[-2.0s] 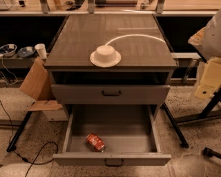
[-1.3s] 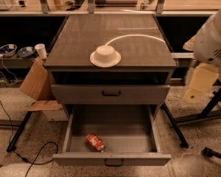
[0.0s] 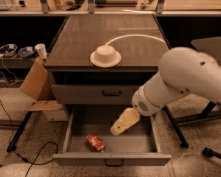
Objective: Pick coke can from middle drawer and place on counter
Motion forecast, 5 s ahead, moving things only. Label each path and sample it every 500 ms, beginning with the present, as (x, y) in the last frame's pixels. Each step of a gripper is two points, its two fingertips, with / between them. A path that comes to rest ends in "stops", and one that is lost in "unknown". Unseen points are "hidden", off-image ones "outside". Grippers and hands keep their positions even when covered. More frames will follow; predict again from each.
robot gripper with yellow fingers: (114, 132)/(137, 95) (104, 131)/(127, 103) (103, 130)/(127, 102) (102, 129)/(126, 102) (95, 131)/(117, 107) (87, 132)/(107, 112) (79, 128)/(100, 113) (73, 132)/(96, 120) (73, 137)/(97, 126) (77, 140)/(99, 130) (83, 142)/(100, 133)

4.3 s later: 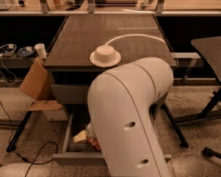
red coke can: (96, 143) hidden hidden hidden hidden hidden (113, 123) (119, 117) (123, 109) (125, 97) (124, 80)
robot gripper with yellow fingers: (75, 140)/(98, 129) (81, 141)/(99, 132) (87, 143)/(100, 135) (91, 142)/(102, 136) (94, 138)/(105, 133) (100, 129)/(112, 126) (106, 124)/(119, 121) (112, 119)/(125, 115) (116, 112)/(130, 106) (117, 100)/(132, 94) (116, 84)/(131, 76)

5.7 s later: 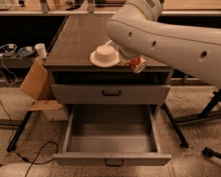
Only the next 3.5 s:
red coke can: (133, 59) (133, 52) (129, 46) (129, 45) (128, 44) (129, 46) (131, 46) (135, 45)
robot gripper with yellow fingers: (125, 64)/(139, 54) (126, 56)/(139, 46) (123, 50)/(135, 41) (123, 49)/(134, 40) (122, 49)/(133, 40) (122, 50)/(134, 40) (122, 50)/(136, 39) (116, 54)/(144, 34)

